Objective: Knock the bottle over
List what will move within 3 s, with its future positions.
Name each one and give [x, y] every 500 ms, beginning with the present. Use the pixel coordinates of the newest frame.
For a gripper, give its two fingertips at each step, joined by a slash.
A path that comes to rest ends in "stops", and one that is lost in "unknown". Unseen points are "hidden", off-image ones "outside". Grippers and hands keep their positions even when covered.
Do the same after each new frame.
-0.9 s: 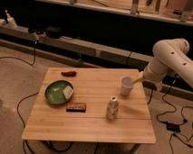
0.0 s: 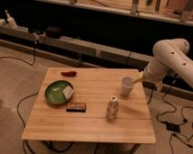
robot's right gripper: [157, 92]/[134, 86] [156, 92]/[134, 86] [145, 109]/[129, 108] [137, 115]/[134, 115] [127, 111]/[126, 111] [121, 100]/[119, 99] [113, 105]/[112, 105]

